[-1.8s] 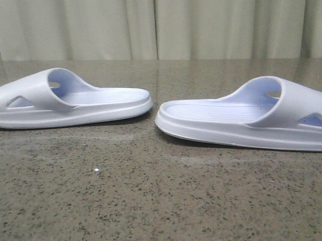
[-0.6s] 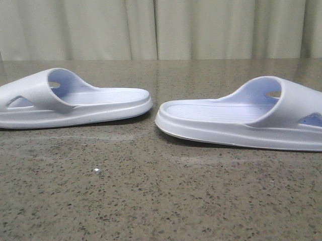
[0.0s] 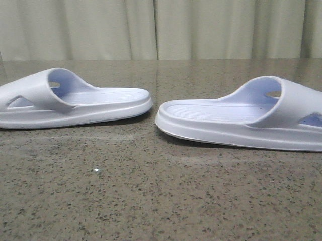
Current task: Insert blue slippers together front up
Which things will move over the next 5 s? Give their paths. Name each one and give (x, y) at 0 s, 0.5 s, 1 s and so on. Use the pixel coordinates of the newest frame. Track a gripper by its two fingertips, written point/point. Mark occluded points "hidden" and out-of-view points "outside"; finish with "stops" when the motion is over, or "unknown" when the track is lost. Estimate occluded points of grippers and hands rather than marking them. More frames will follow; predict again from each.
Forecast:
light blue slipper: (68, 101) (68, 101) (68, 101) (68, 101) (68, 101) (68, 101) (68, 101) (69, 101) (70, 101) (71, 101) (81, 89)

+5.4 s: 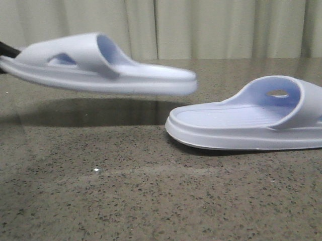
light blue slipper: (98, 69) (108, 7) (117, 3) (121, 2) (121, 2) (121, 2) (122, 2) (124, 3) (125, 5) (126, 8) (109, 19)
light blue slipper: (254, 119) (254, 119) (254, 119) (254, 119) (254, 119) (256, 112) (259, 100) hidden hidden hidden hidden

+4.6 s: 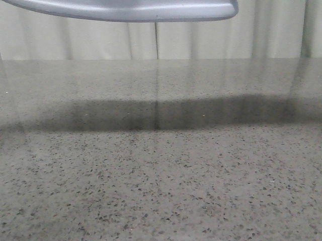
light blue slipper: (126, 8) (105, 21) (92, 29) (100, 26) (115, 25) (114, 54) (120, 83) (119, 101) (118, 107) stops
light blue slipper: hidden hidden (164, 7) (177, 6) (200, 4) (202, 34) (204, 64) (198, 78) (192, 77) stops
left gripper: outside outside outside outside outside (47, 30)/(32, 47) (55, 53)/(39, 67) (56, 56)/(30, 91) (21, 64)/(0, 104) outside outside
right gripper: outside outside (251, 6)/(243, 0) (261, 18)/(258, 0) (285, 39)/(287, 0) outside outside outside outside outside outside

